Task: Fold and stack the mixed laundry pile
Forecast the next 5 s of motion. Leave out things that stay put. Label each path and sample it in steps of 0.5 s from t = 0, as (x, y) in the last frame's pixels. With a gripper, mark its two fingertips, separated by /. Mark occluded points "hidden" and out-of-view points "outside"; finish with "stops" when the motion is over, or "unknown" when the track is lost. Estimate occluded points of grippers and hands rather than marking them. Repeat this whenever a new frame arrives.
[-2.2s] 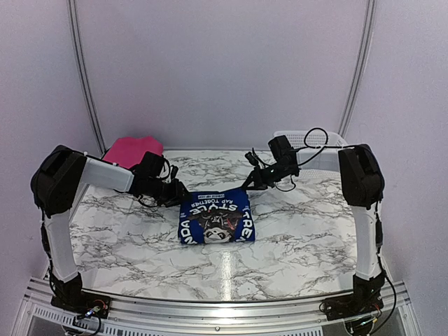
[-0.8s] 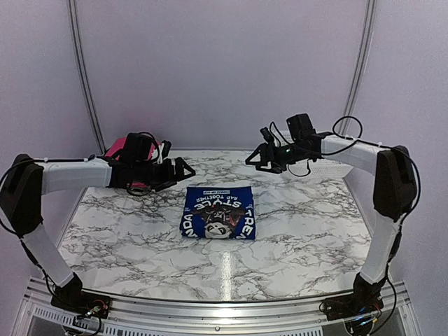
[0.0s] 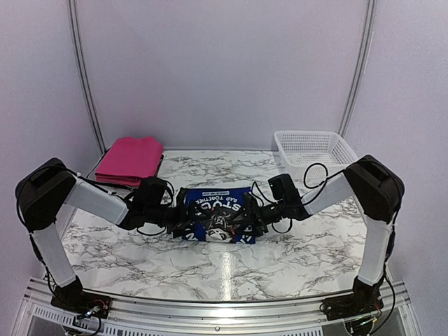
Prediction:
blue printed t-shirt: (219, 215) (219, 215) (223, 218) (224, 218) (224, 220) (225, 222) (226, 224) (227, 227) (228, 229) (254, 225) (336, 191)
robot's left gripper: (196, 230)/(210, 218) (206, 188)/(221, 177) (202, 197)/(217, 186) (210, 183)/(232, 194) (250, 219)/(260, 238) (256, 233)/(257, 236) (256, 240)/(257, 241) (260, 235)/(260, 237) (254, 237)/(257, 245) (213, 194)/(236, 210) (183, 186)/(209, 195)
robot's right gripper: (230, 222)/(237, 232) (229, 174)/(235, 183) (233, 187)/(239, 195) (252, 163)/(260, 172) (275, 192)/(285, 202) (277, 209)/(288, 219) (264, 222)/(275, 236) (256, 217)/(261, 231) (253, 220)/(253, 220) (274, 205)/(274, 205) (343, 169)/(343, 169)

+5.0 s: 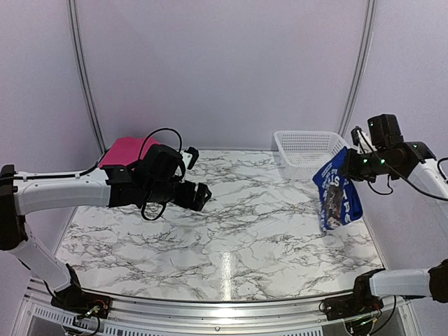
blue printed t-shirt: (338, 190) (304, 210) (269, 229) (257, 235) (251, 237) (249, 237) (249, 237) (248, 236) (246, 234) stops
robot's left gripper: (184, 187)/(210, 195) (169, 186)/(195, 192) (154, 195)/(179, 193) (221, 226)/(237, 224) (209, 230)/(218, 227) (213, 188)/(225, 190) (221, 204)/(230, 210) (228, 200)/(238, 206) (232, 210)/(232, 210) (221, 197)/(222, 197) (180, 173)/(205, 175)
robot's right gripper: (340, 170)/(340, 170) (294, 210)/(294, 210) (208, 205)/(221, 207) (272, 220)/(281, 222) (262, 255)/(269, 256) (278, 191)/(286, 193) (274, 209)/(282, 208) (274, 213)/(279, 212) (275, 210)/(275, 210) (275, 208)/(276, 207) (273, 175)/(292, 172)

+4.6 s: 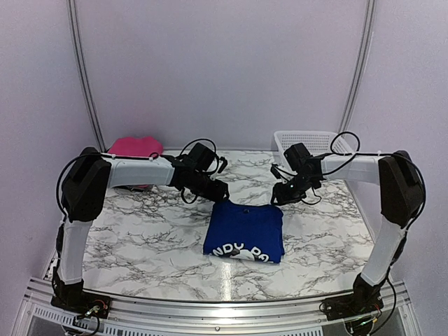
blue printed t-shirt: (244, 232) (244, 232) (244, 232) (244, 232) (246, 231) (245, 231) (244, 230) (242, 230) (224, 217) (204, 199) (182, 176)
robot's left gripper: (213, 192)/(227, 197) (168, 155)/(193, 152) (155, 204)/(177, 195) (153, 221)/(174, 209) (160, 231)/(179, 217) (187, 237)/(203, 219) (202, 236)/(214, 220) (214, 234)/(219, 227) (210, 225)/(211, 225) (182, 183)/(182, 183) (163, 159)/(164, 159)
robot's right gripper: (272, 203)/(281, 201) (277, 154)/(299, 150) (224, 227)/(235, 214) (214, 258)/(219, 247) (221, 253)/(221, 253) (216, 240)/(216, 240) (214, 241)/(214, 241) (212, 241)/(212, 241) (211, 238)/(220, 223) (226, 230)/(247, 208) (229, 233)/(250, 210)

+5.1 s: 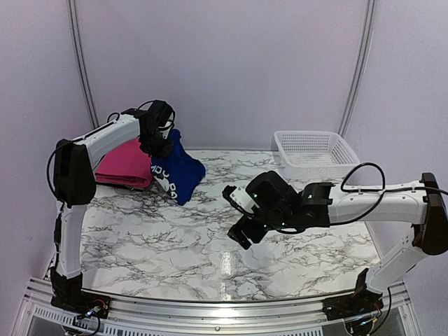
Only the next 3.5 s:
blue printed t-shirt: (176, 169) (169, 160) (166, 148) (154, 146) (141, 148) (133, 152) (130, 155) (130, 155)
robot's left gripper: (162, 155)/(162, 155) (160, 146)/(160, 146) (157, 134)/(157, 134) (142, 130)/(143, 130) (121, 140)/(122, 140) (91, 155)/(110, 152) (80, 130)/(102, 121) (118, 136)/(141, 132)
robot's right gripper: (230, 234)/(250, 211) (228, 236)/(249, 214) (227, 236)/(248, 214) (227, 237)/(247, 215) (227, 240)/(247, 218) (229, 232)/(250, 211) (251, 194)/(275, 181) (281, 172)/(304, 171)

